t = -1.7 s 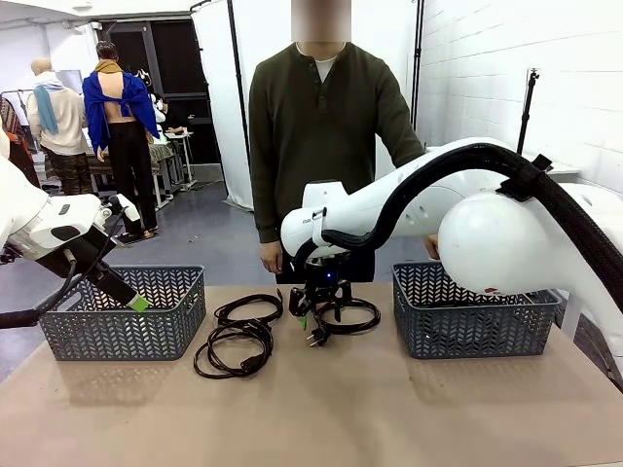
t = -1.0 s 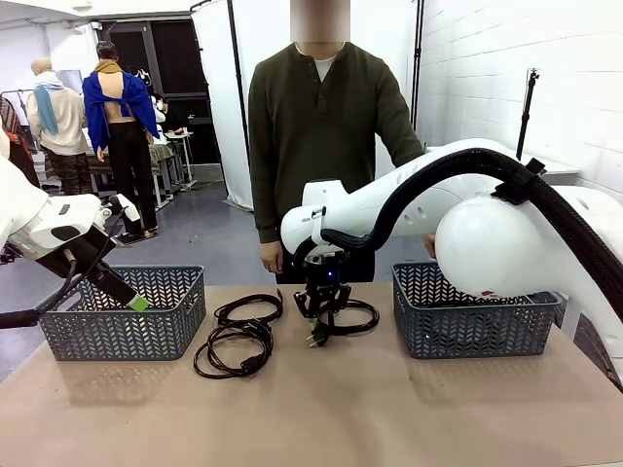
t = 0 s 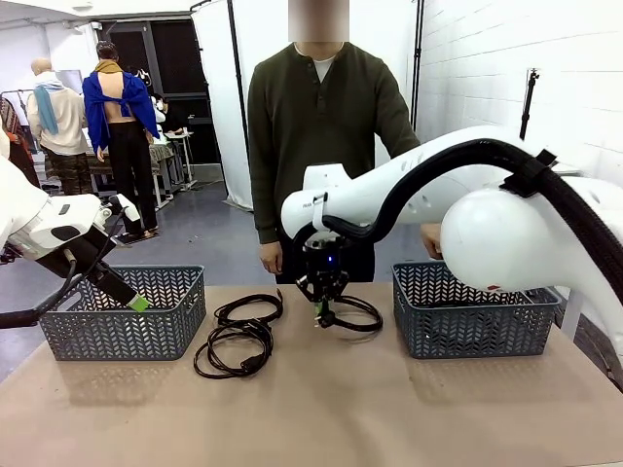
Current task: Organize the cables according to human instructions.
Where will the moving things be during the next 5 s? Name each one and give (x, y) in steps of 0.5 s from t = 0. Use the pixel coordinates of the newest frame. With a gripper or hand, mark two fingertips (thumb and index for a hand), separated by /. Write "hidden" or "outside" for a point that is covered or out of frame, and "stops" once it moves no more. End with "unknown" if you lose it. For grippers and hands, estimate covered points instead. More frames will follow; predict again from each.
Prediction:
coiled black power cable: (349, 313) (342, 279) (334, 261) (337, 261) (334, 261) (348, 233) (390, 233) (414, 242) (428, 247) (428, 247) (437, 250)
hand on the right: (437, 258)/(460, 259) (438, 258)/(461, 259) (438, 258)/(461, 259) (395, 260)/(409, 263) (372, 260)/(377, 264) (370, 265)/(374, 270) (369, 266)/(373, 270) stops
robot's right gripper: (325, 314)/(320, 315) (325, 281)/(320, 283) (339, 264)/(338, 267) (344, 265)/(343, 268) (342, 264)/(341, 267) (359, 236)/(359, 240) (399, 237)/(400, 241) (432, 246)/(433, 250) (438, 251)/(439, 255) (438, 251)/(439, 255) (446, 253)/(447, 257)

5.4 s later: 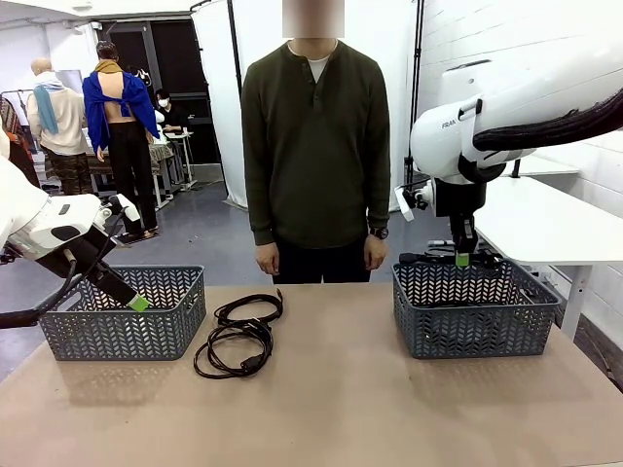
coiled black power cable: (450, 258) (459, 266) (457, 271) (456, 276) (455, 286) (455, 304) (455, 311) stops
robot's right gripper: (460, 261)/(461, 265) (470, 269)/(472, 273) (469, 275)/(471, 279) (467, 281)/(470, 285) (466, 285)/(469, 289) (465, 279)/(471, 290) (463, 263)/(475, 284) (463, 260)/(476, 282) (463, 260)/(476, 282) (453, 251)/(459, 274) (439, 259)/(436, 282)

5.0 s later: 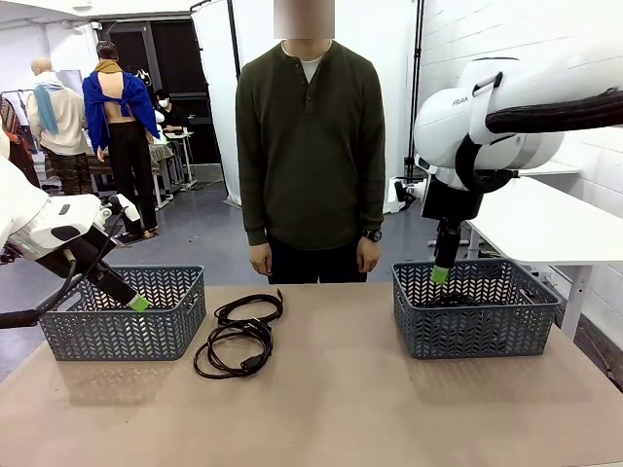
hand on the left: (270, 270)/(267, 275) (272, 270)/(269, 275) (275, 269)/(272, 275) (275, 269)/(273, 274) (232, 267)/(225, 276) (199, 258)/(185, 268) (187, 253)/(169, 265) stops
hand on the right: (359, 268)/(363, 272) (362, 267)/(365, 271) (364, 266)/(367, 270) (366, 266)/(369, 270) (367, 266)/(370, 270) (382, 265)/(385, 270) (397, 262)/(402, 268) (403, 261)/(408, 266) (391, 264)/(396, 269) (377, 268)/(381, 272) (368, 270)/(372, 274)
robot's left gripper: (143, 307)/(124, 288) (143, 307)/(124, 288) (143, 307)/(124, 288) (143, 307)/(124, 288) (143, 307)/(124, 288) (143, 307)/(124, 288) (143, 307)/(124, 288) (143, 307)/(124, 288) (143, 307)/(124, 288) (164, 312)/(146, 293) (211, 306)/(193, 288)
robot's right gripper: (439, 259)/(436, 282) (426, 273)/(420, 299) stops

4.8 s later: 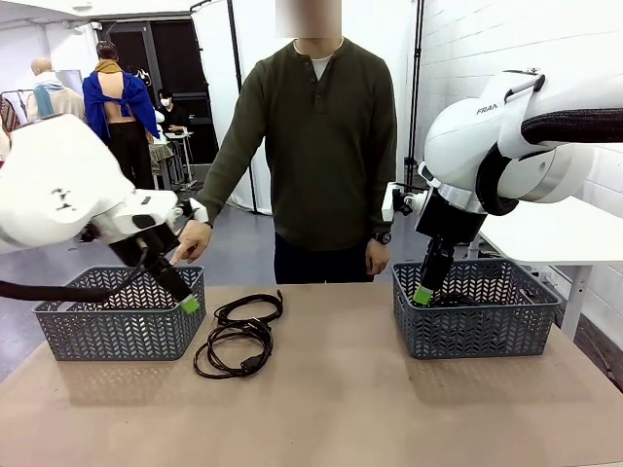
robot's left gripper: (193, 309)/(175, 290) (229, 304)/(206, 290) (235, 307)/(211, 293) (235, 306)/(211, 293) (249, 318)/(218, 309) (266, 331)/(233, 324) (280, 337)/(246, 331) (281, 339)/(247, 333) (280, 339)/(247, 334) (283, 347)/(247, 343) (286, 354)/(250, 350)

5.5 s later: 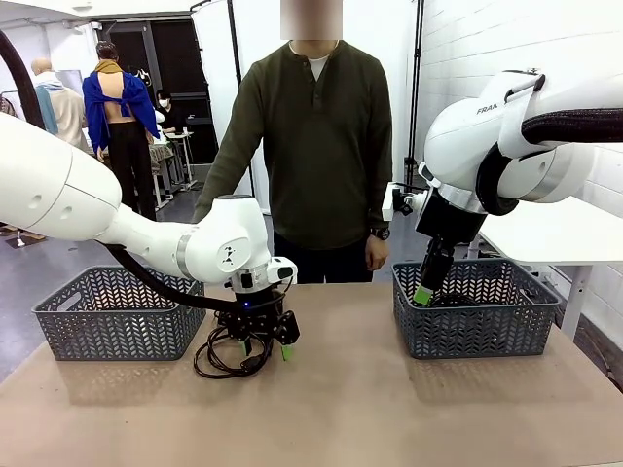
loosely coiled black power cable: (235, 349) (236, 350) (237, 352) (239, 351) (242, 350) (234, 326) (219, 287) (210, 276) (203, 274) (201, 273) (195, 267)
hand on the left: (188, 257)/(168, 265) (188, 257)/(168, 265) (188, 257)/(168, 265) (188, 257)/(169, 264) (188, 257)/(169, 264) (188, 257)/(169, 264) (234, 263)/(225, 270) (257, 265)/(251, 270) (271, 265)/(267, 269) stops
robot's left gripper: (287, 358)/(251, 353) (287, 358)/(252, 354) (281, 361)/(261, 358) (274, 361)/(268, 360) (278, 357)/(272, 357) (272, 331)/(266, 330) (248, 295)/(243, 292) (206, 288)/(204, 285) stops

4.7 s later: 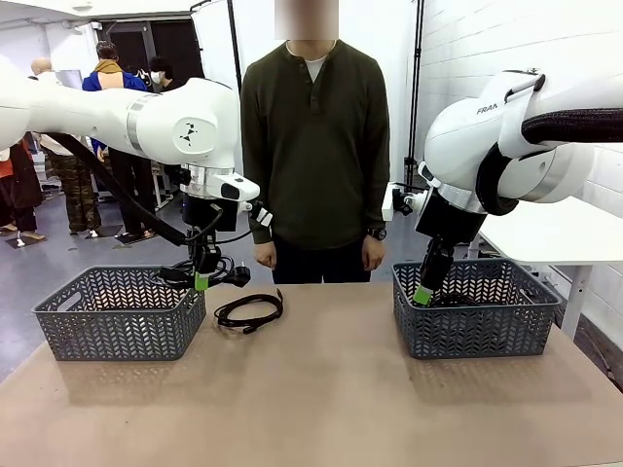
loosely coiled black power cable: (201, 273) (191, 262) (181, 251) (163, 255) (145, 259) (134, 264) (130, 269) (128, 272) (128, 272) (130, 318) (130, 330)
robot's left gripper: (202, 288)/(200, 285) (200, 281)/(199, 278) (175, 266)/(174, 262) (151, 268)/(151, 265) (124, 272)/(125, 269) (122, 278)/(124, 275) (114, 283)/(117, 280) (117, 287)/(119, 284) (117, 286)/(119, 283) (118, 287)/(122, 279) (116, 287)/(123, 270)

